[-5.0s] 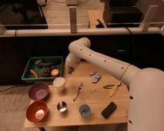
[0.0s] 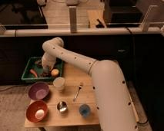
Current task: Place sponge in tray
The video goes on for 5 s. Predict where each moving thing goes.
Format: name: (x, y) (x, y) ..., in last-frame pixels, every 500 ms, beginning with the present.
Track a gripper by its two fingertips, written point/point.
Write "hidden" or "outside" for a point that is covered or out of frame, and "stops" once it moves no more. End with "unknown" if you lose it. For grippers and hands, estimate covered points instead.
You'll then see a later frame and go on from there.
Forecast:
robot's right gripper: (45, 69)/(43, 69) (44, 69)/(42, 68) (43, 68)/(41, 67) (43, 68)/(41, 67) (43, 68)/(41, 67) (43, 68)/(41, 67) (44, 68)/(41, 67) (45, 68)/(42, 67) (46, 69)/(43, 68) (48, 67)/(41, 65) (52, 66)/(38, 61)

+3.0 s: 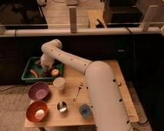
robot's right gripper: (44, 68)/(41, 67) (45, 68)/(42, 67) (46, 69)/(43, 68) (48, 67)/(41, 65) (52, 66)/(38, 61) (55, 64)/(41, 59) (56, 64)/(42, 57) stops

